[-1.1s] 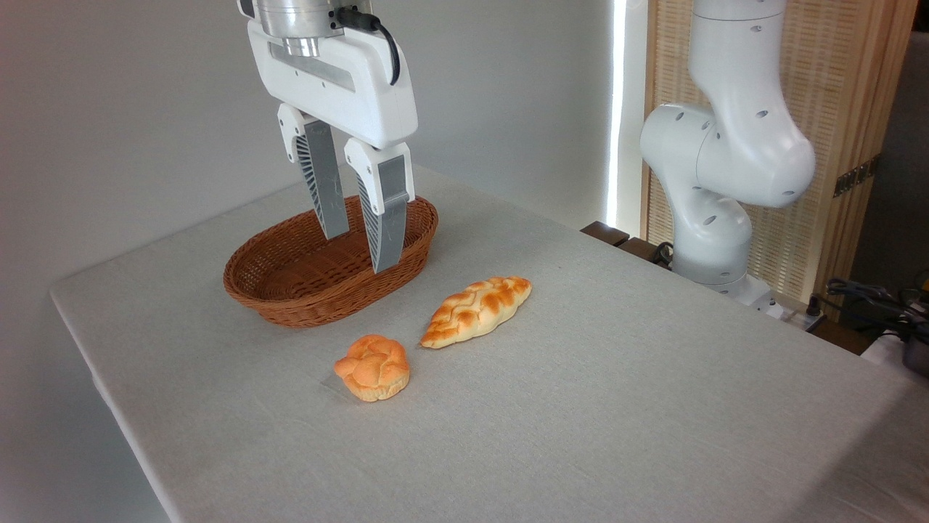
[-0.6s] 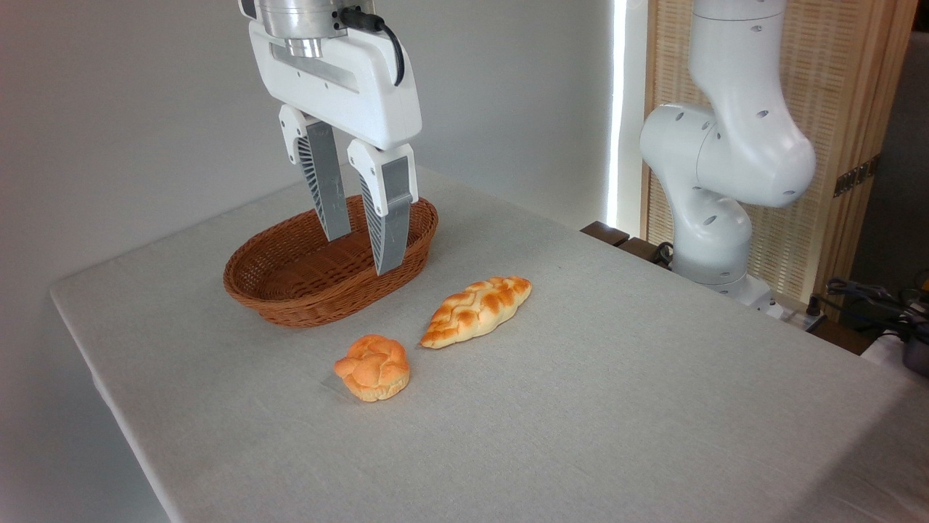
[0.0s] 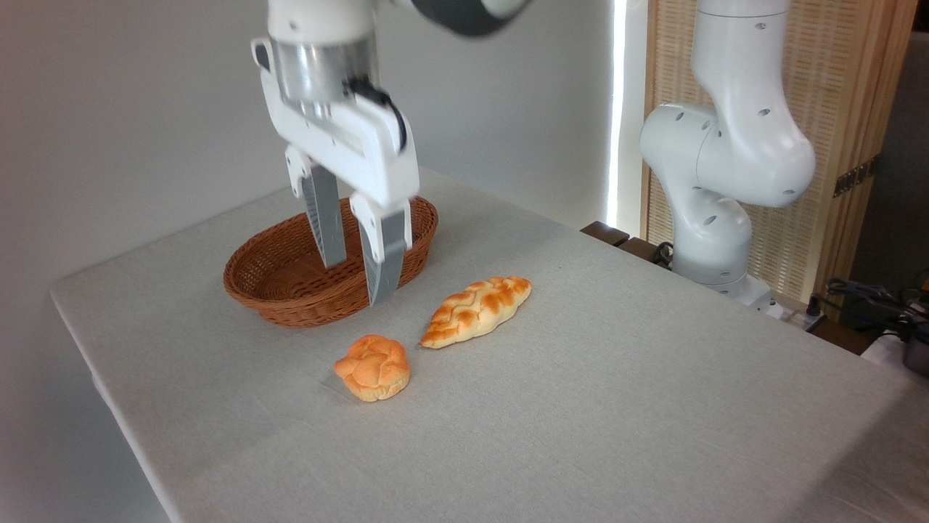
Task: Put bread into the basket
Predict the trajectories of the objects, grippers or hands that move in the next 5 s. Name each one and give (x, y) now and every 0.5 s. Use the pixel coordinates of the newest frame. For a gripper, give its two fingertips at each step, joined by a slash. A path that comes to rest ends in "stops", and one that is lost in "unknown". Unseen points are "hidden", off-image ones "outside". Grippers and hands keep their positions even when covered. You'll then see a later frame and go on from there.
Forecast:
round orange bread roll: (373, 368) (373, 368) (374, 368) (373, 369) (354, 335) (299, 273) (265, 271) (270, 275) stops
white robot gripper with gray fingers: (335, 263)/(382, 301) (351, 312)/(390, 353) (357, 339)/(390, 375) (362, 351)/(386, 375) (346, 315)/(366, 333) (292, 255)/(313, 272) (259, 256)/(280, 274) (260, 246)/(292, 275) (260, 229)/(297, 268) (291, 237)/(337, 272) (331, 239)/(384, 271)

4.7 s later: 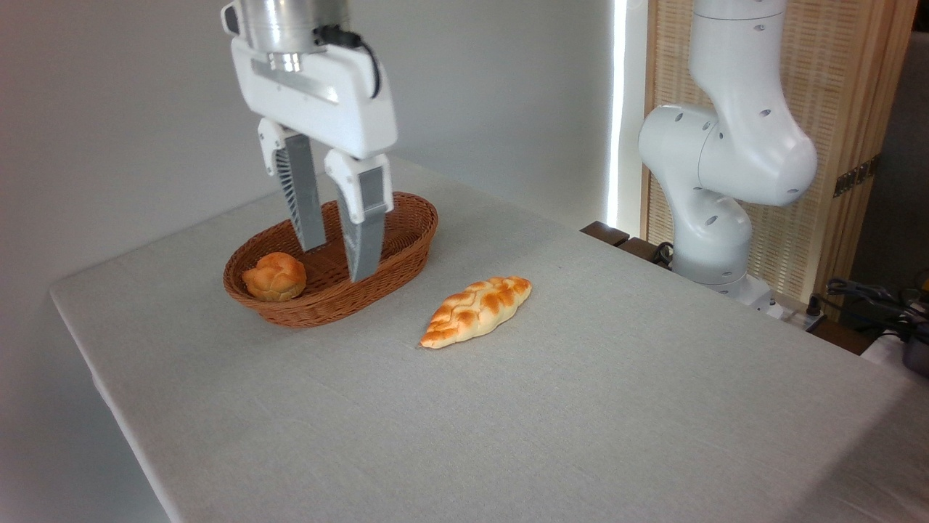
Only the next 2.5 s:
white robot gripper with gray fingers: (314, 247)/(364, 278) (343, 234)/(396, 266) (343, 235)/(394, 268) (344, 236)/(394, 270) (348, 239)/(397, 273) (350, 241)/(399, 275)

